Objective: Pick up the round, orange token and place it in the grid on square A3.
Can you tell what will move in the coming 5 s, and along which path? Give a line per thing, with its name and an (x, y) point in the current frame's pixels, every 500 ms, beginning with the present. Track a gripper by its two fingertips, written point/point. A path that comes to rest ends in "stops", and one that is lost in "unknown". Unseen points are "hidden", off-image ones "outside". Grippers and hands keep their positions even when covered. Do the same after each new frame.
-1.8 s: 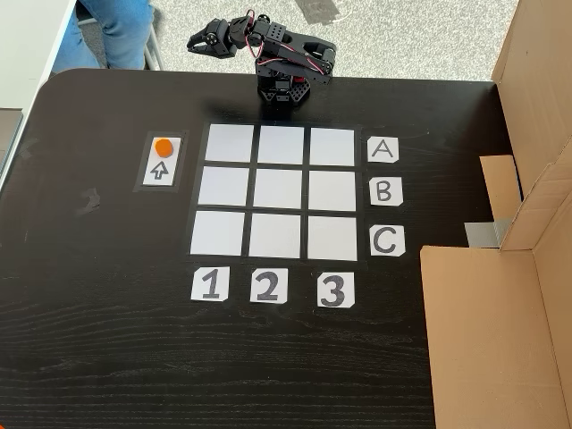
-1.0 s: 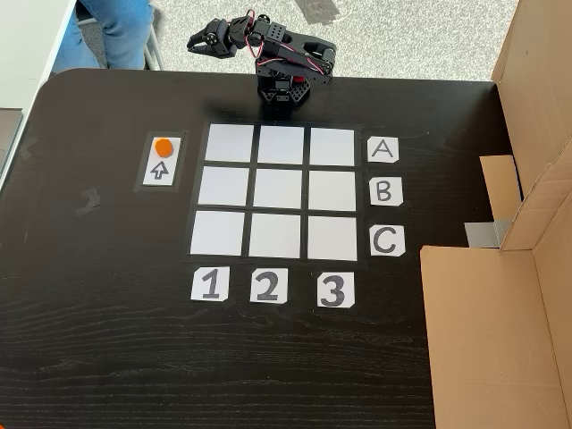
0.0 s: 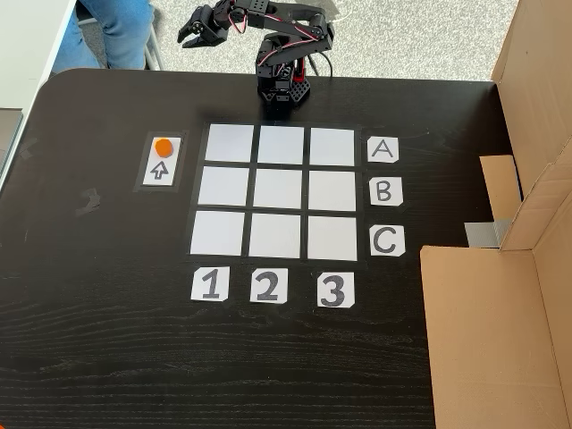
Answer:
round orange token: (164, 147) (164, 147) (164, 147) (164, 147) (164, 147) (164, 147) (164, 147) (163, 146) (163, 144) (174, 141) (192, 137)
gripper: (181, 47)/(179, 45) (170, 53)/(153, 49) (157, 64)/(132, 69) (152, 82)/(136, 97) (153, 109)/(144, 129) (166, 127)/(161, 150) (166, 133)/(161, 157) (165, 138)/(161, 162) (165, 140)/(163, 148) (156, 133)/(154, 141) (165, 117)/(167, 124)

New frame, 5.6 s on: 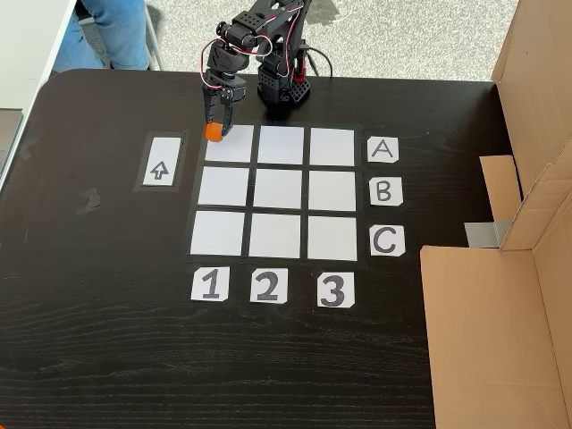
round orange token: (214, 131) (262, 130) (302, 129) (322, 131) (328, 138) (328, 142) stops
gripper: (211, 128)/(220, 134) (264, 133)/(276, 135) (296, 128)/(308, 127) (318, 131)/(330, 129) (319, 140)/(330, 138) (321, 143)/(333, 141) (320, 142)/(352, 138) (309, 144)/(344, 141) (234, 105)/(252, 88) (163, 39)/(163, 39) (167, 33)/(167, 33)

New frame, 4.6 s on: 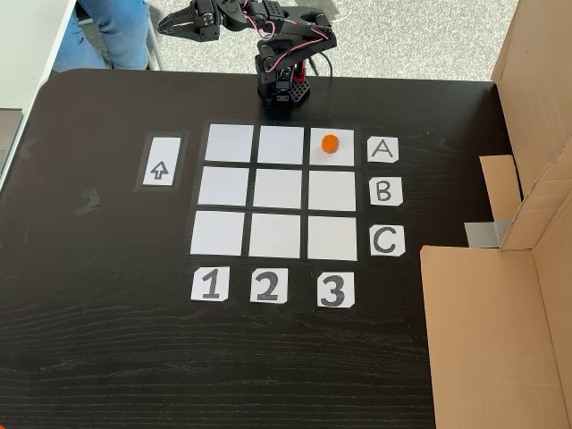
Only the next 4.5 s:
gripper: (159, 32)/(159, 32) (170, 37)/(170, 37) (179, 47)/(179, 47) stops

